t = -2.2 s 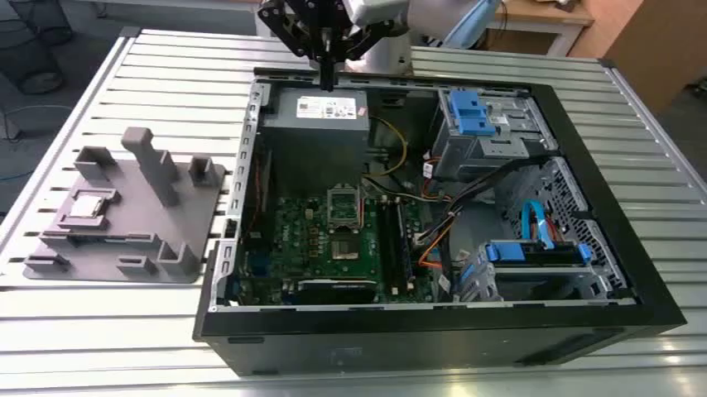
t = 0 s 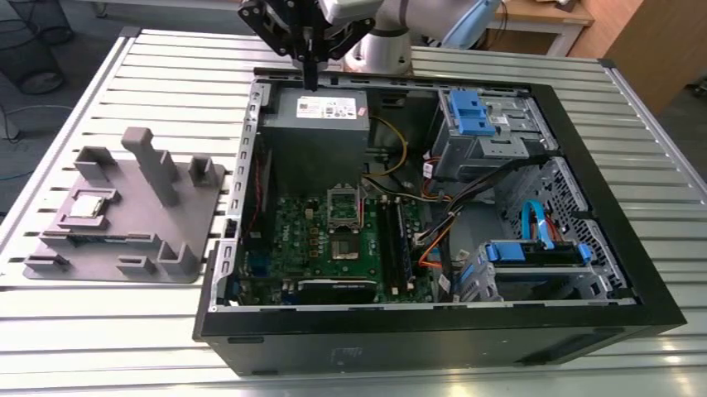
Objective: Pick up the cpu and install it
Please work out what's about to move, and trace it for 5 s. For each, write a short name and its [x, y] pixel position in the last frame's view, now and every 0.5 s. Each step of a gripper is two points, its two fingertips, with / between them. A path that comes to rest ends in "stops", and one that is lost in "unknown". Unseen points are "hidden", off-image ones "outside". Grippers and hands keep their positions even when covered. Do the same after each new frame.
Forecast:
gripper: [314, 91]/[314, 91] [308, 91]/[308, 91] [303, 91]/[302, 91] [299, 91]/[299, 91] [297, 91]/[297, 91] [297, 91]/[296, 91] [294, 91]/[294, 91] [292, 91]/[292, 91] [291, 91]/[290, 91] stops

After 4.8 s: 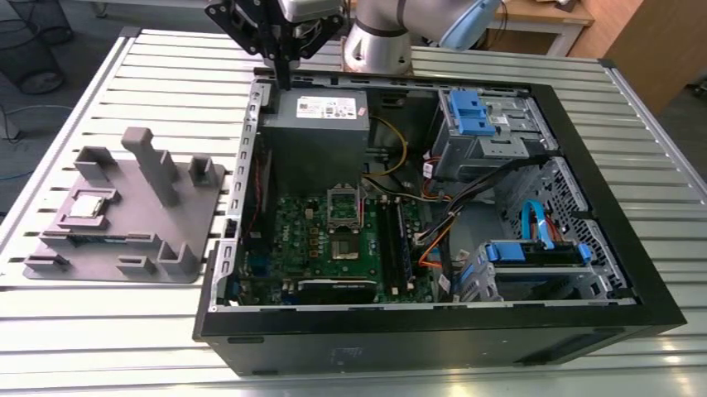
gripper: [287, 91]/[287, 91] [285, 91]/[285, 91] [283, 91]/[282, 91] [279, 91]/[278, 91] [275, 91]/[274, 91] [271, 91]/[270, 91] [265, 91]/[265, 91] [260, 91]/[259, 91] [254, 91]/[253, 91] [248, 91]/[247, 91] [242, 91]/[241, 91]

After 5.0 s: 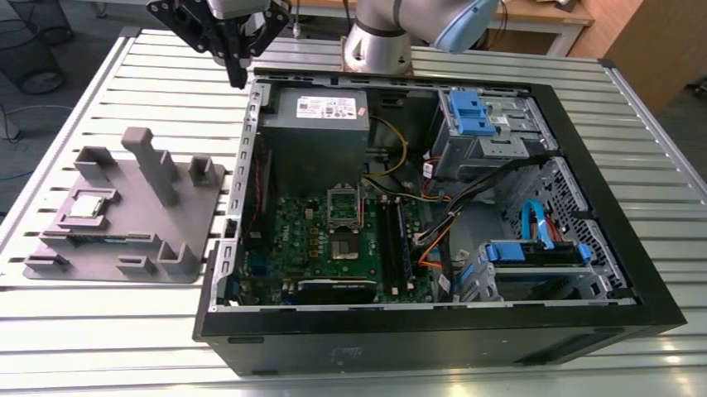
gripper: [242, 91]/[241, 91] [235, 91]/[235, 91] [229, 91]/[228, 91] [221, 91]/[221, 90] [214, 91]/[213, 91] [204, 91]/[204, 91] [194, 91]/[194, 91] [184, 92]/[184, 92] [177, 92]/[177, 92] [171, 92]/[170, 92] [168, 92]/[167, 92]

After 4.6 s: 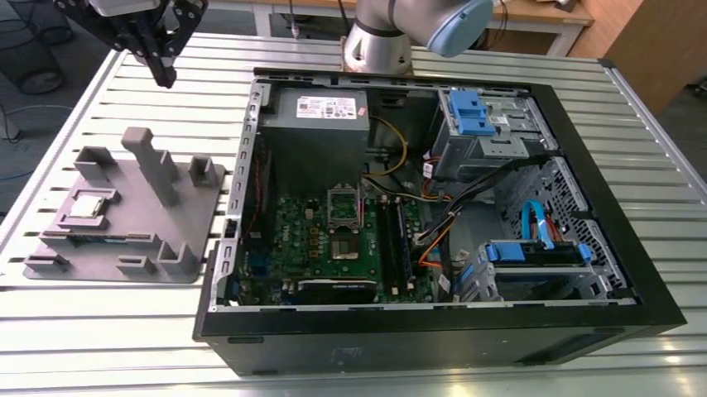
gripper: [170, 92]/[169, 92] [168, 92]/[167, 92] [168, 92]/[167, 92] [167, 94]/[167, 94] [166, 97]/[165, 97] [166, 97]/[165, 97] [162, 98]/[162, 98] [155, 99]/[154, 99] [150, 102]/[149, 102] [144, 104]/[143, 104] [141, 105]/[141, 105]

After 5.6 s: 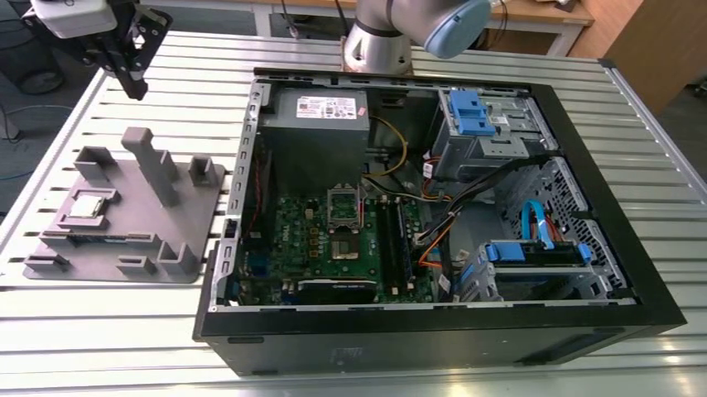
gripper: [141, 105]/[140, 105] [139, 106]/[139, 106] [139, 106]/[139, 106] [136, 106]/[136, 106] [130, 108]/[130, 108] [125, 109]/[124, 109] [119, 111]/[118, 111] [112, 114]/[111, 114] [104, 116]/[103, 116] [96, 118]/[95, 118] [90, 120]/[90, 120]

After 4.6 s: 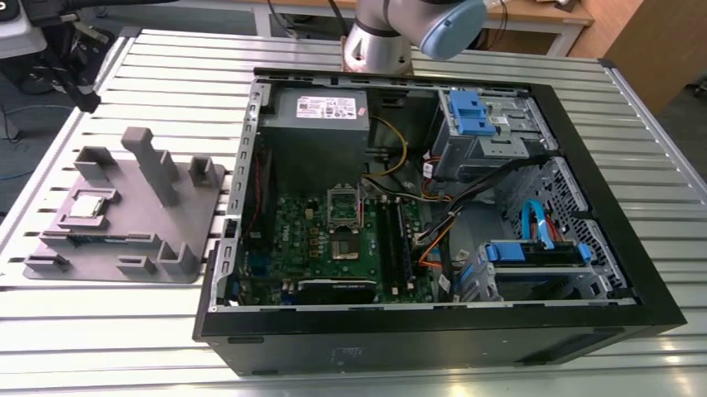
gripper: [94, 118]/[94, 118] [89, 121]/[89, 121] [86, 124]/[86, 124] [82, 128]/[81, 128] [77, 131]/[76, 131] [75, 135]/[74, 135] [74, 142]/[74, 142] [75, 149]/[74, 149] [75, 154]/[74, 154] [74, 159]/[74, 159] [73, 162]/[72, 162]

